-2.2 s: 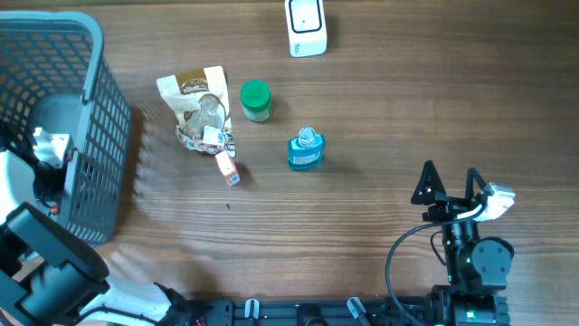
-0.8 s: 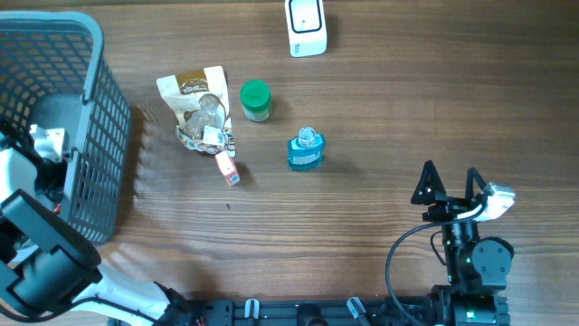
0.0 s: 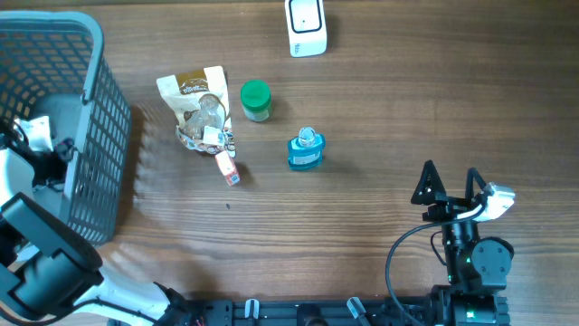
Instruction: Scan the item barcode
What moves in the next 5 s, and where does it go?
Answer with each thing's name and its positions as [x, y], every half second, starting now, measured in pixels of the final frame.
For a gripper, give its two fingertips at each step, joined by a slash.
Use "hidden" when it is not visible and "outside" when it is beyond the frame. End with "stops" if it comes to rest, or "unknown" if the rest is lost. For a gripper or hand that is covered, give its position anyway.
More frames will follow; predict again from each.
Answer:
black and red foil packet: [62, 163] [59, 116] [96, 84] [207, 77] [246, 67] [263, 55] [276, 45] hidden hidden hidden hidden
robot's left gripper: [71, 168]/[72, 168] [57, 122]/[57, 122] [79, 92]/[79, 92] [202, 78]/[202, 78] [236, 58]/[236, 58] [263, 58]/[263, 58] [263, 36]/[263, 36] [262, 2]/[262, 2] outside [300, 2]/[300, 2] [292, 19]/[292, 19]

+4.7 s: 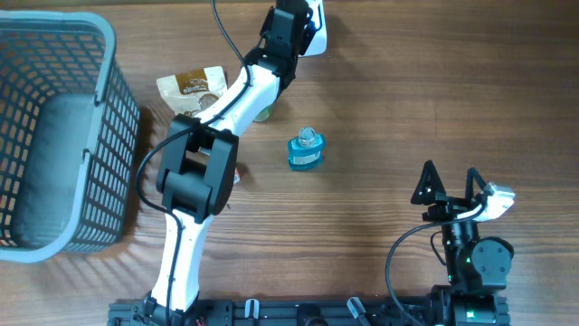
black and red foil packet: hidden hidden hidden hidden hidden hidden [397, 123] [398, 136] [400, 150] [402, 153] [407, 151]
robot's left gripper: [294, 9]/[294, 9] [292, 21]/[292, 21] [298, 21]/[298, 21] [290, 26]/[290, 26] [340, 46]/[340, 46] [389, 96]/[389, 96] [403, 123]/[404, 123] [405, 87]/[440, 120] outside/[307, 11] outside outside/[267, 0]
robot's right gripper: [428, 162]/[468, 169] [428, 162]/[468, 169] [429, 162]/[468, 169] [428, 162]/[468, 169] [428, 162]/[468, 169] [456, 172]/[500, 184] [470, 201]/[504, 221] [462, 204]/[476, 235] [404, 137]/[418, 177] [388, 144]/[397, 175] [394, 149]/[396, 155]

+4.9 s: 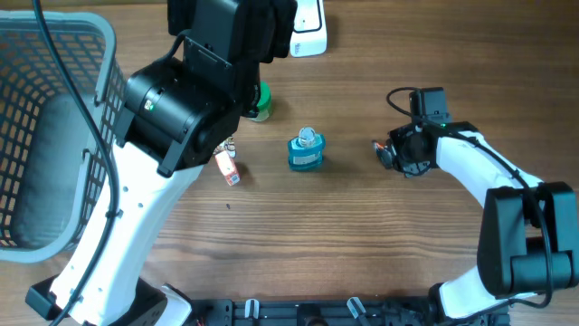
black and red foil packet: [404, 151] [417, 148] [417, 148] [417, 148] [419, 149] [472, 139] [527, 142] [561, 160] stops
robot's left gripper: outside outside/[266, 4] outside/[268, 3] outside/[267, 9] outside/[267, 9] outside/[267, 9] outside/[267, 9] outside [12, 103]/[107, 80] [27, 115]/[117, 92] [27, 115]/[117, 93]
robot's right gripper: [393, 150]/[397, 159] [413, 137]/[416, 142] [480, 129]/[488, 159] [415, 131]/[426, 150] [411, 143]/[417, 153] [429, 136]/[430, 137] [575, 153]/[575, 154] [571, 100]/outside [362, 126]/[410, 133] [291, 145]/[337, 135] [287, 147]/[332, 142]

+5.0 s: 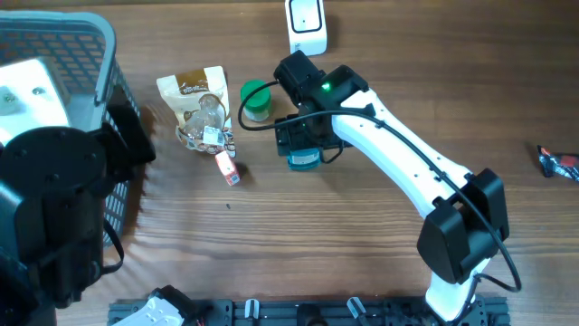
blue mouthwash bottle: [304, 149] [304, 149] [304, 150] [304, 150] [305, 151] [306, 151] [307, 155] [309, 156] [297, 147] [294, 136] [300, 95]
robot's right gripper: [287, 147]/[332, 142] [287, 149]/[328, 145] [288, 151]/[328, 146] [286, 150]/[327, 143] [289, 153]/[326, 145] [294, 155]/[326, 147] [292, 163]/[324, 157] [304, 144]/[332, 155] [297, 129]/[318, 150] [296, 128]/[316, 151] [301, 89]/[325, 97]

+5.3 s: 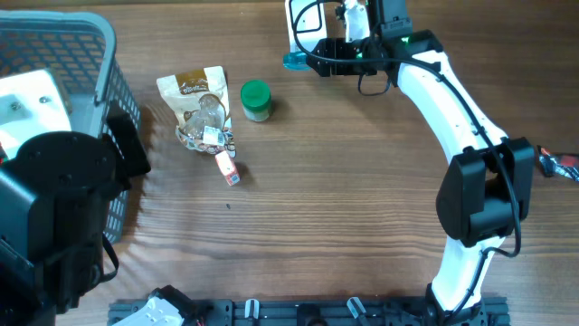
blue mouthwash bottle: [309, 60] [308, 30] [297, 4] [285, 4] [289, 8] [293, 12] [321, 14] [385, 14] [450, 14] [478, 16] hidden
robot's left gripper: [21, 128]/[113, 107] [21, 131]/[112, 112] [21, 133]/[112, 115] [21, 133]/[112, 115] [21, 133]/[112, 115] [18, 133]/[110, 114] [16, 134]/[108, 114] [15, 132]/[109, 115] [15, 132]/[109, 115] [15, 132]/[108, 115] [1, 133]/[97, 112]
robot's right gripper: [309, 59]/[335, 58] [306, 3]/outside outside [273, 17]/outside [292, 36]/[304, 15] [293, 26]/[307, 4] [293, 16]/outside outside outside outside/[490, 14] outside

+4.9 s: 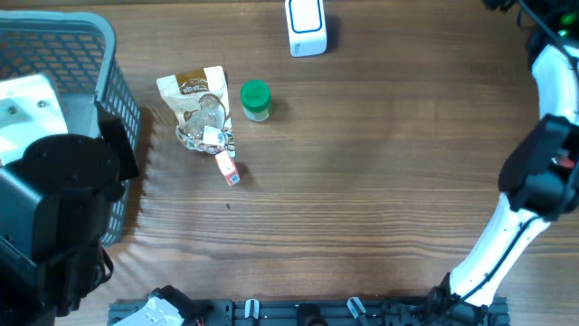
blue mouthwash bottle: hidden hidden hidden [561, 109] [561, 132] [563, 131] stops
small jar with green lid: [256, 101] [256, 101] [256, 101] [256, 101] [256, 101] [256, 101] [256, 101] [270, 105] [289, 110] [301, 112] [311, 112]
robot's left gripper: [2, 133]/[97, 113] [1, 133]/[97, 113] [1, 133]/[97, 112] [1, 133]/[97, 112] [1, 133]/[97, 113] [66, 132]/[151, 126] [88, 135]/[167, 133] [87, 135]/[167, 133] [90, 129]/[170, 125] [156, 88]/[223, 93] [115, 94]/[187, 81]
robot's right gripper: outside outside [525, 15]/[549, 41] outside outside [267, 95]/[308, 82] [232, 100]/[267, 81] [245, 107]/[272, 89] [262, 110]/[284, 96] [304, 142]/[329, 121] [308, 125]/[350, 114]

